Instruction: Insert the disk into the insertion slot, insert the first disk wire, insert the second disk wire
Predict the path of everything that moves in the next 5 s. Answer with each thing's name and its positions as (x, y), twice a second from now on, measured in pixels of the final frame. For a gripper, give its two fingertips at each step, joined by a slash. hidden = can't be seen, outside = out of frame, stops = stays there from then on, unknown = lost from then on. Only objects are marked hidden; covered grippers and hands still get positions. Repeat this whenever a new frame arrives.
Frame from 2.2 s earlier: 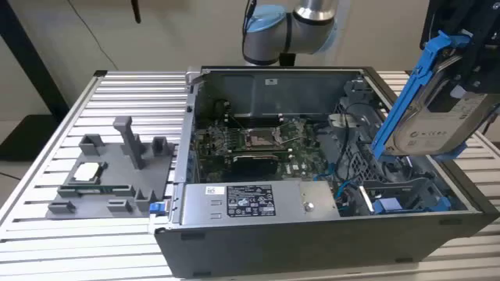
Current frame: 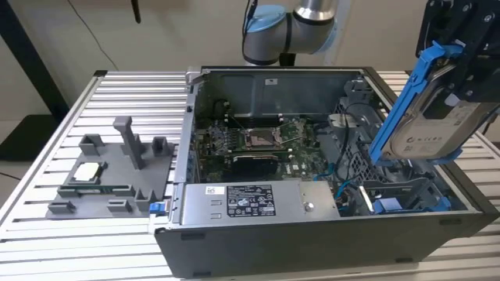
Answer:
hard disk in blue caddy: (436, 109) (434, 112) (433, 114) (431, 116) (430, 118) (428, 121) (428, 124) (429, 128) (431, 133) stops
gripper: (419, 103)/(431, 116) (418, 106)/(429, 118) (417, 108)/(428, 120) (417, 108)/(428, 121) (416, 109)/(427, 122) (413, 113)/(424, 126) (412, 118)/(423, 131) (414, 122)/(425, 135) (416, 126)/(427, 139) stops

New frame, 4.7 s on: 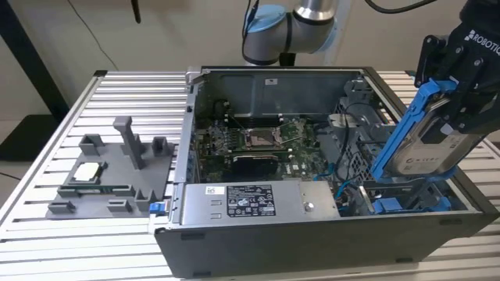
hard disk in blue caddy: (434, 135) (434, 135) (434, 135) (434, 136) (434, 137) (433, 141) (433, 144) (432, 147) stops
gripper: (418, 128)/(429, 141) (418, 128)/(429, 141) (419, 129)/(429, 141) (418, 130)/(429, 142) (418, 130)/(429, 143) (418, 132)/(428, 144) (417, 135)/(428, 148) (417, 139)/(428, 152) (416, 142)/(427, 155) stops

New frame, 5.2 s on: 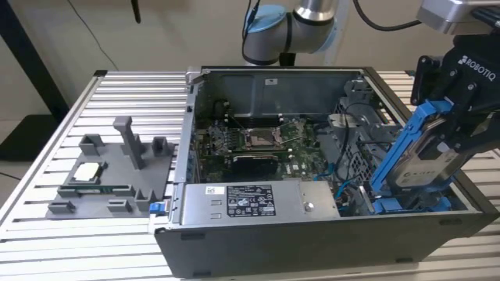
hard disk in blue caddy: (430, 151) (428, 153) (426, 155) (424, 156) (423, 158) (422, 158) (421, 159) (421, 160) (419, 163) (417, 166) (415, 170)
gripper: (415, 144)/(426, 157) (413, 146)/(424, 159) (411, 147)/(422, 160) (408, 148)/(418, 161) (407, 150)/(417, 163) (407, 151)/(417, 164) (407, 151)/(417, 164) (406, 152)/(416, 165) (404, 155)/(414, 168) (402, 159)/(411, 172) (399, 163)/(408, 176)

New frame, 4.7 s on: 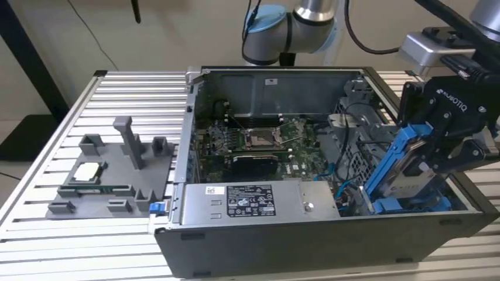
hard disk in blue caddy: (416, 168) (414, 172) (413, 173) (403, 187) (387, 209) stops
gripper: (401, 161)/(410, 174) (398, 165)/(407, 178) (397, 166)/(406, 179) (397, 167)/(406, 180) (396, 163)/(408, 181) (399, 158)/(412, 175) (402, 151)/(415, 168) (403, 147)/(416, 164) (405, 142)/(419, 159) stops

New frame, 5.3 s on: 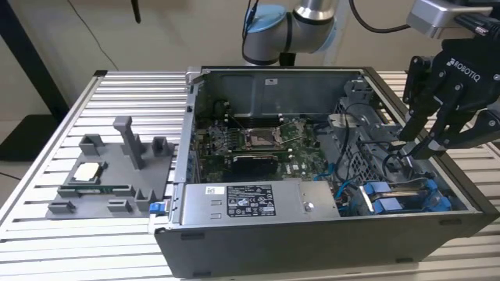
gripper: (406, 139)/(419, 156) (406, 139)/(419, 156) (404, 140)/(417, 157) (401, 144)/(413, 160) (400, 144)/(413, 160) (400, 144)/(412, 160) (400, 144)/(412, 161) (398, 144)/(410, 160) (394, 140)/(405, 157) (394, 139)/(404, 155) (390, 137)/(400, 153)

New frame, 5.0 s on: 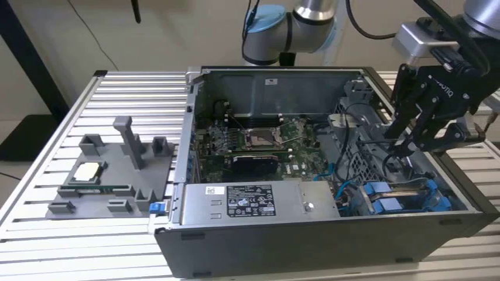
black disk wire with connector: (383, 142) (383, 142) (382, 142) (382, 143) (382, 143) (383, 144) (383, 146) (384, 148) (384, 151) stops
gripper: (390, 137)/(400, 153) (389, 137)/(398, 153) (392, 143)/(395, 148) (392, 143)/(395, 148) (392, 144)/(395, 149) (392, 144)/(395, 149) (393, 146)/(396, 151) (397, 151)/(400, 156) (399, 156)/(402, 161) (401, 160)/(404, 165) (400, 162)/(404, 167)

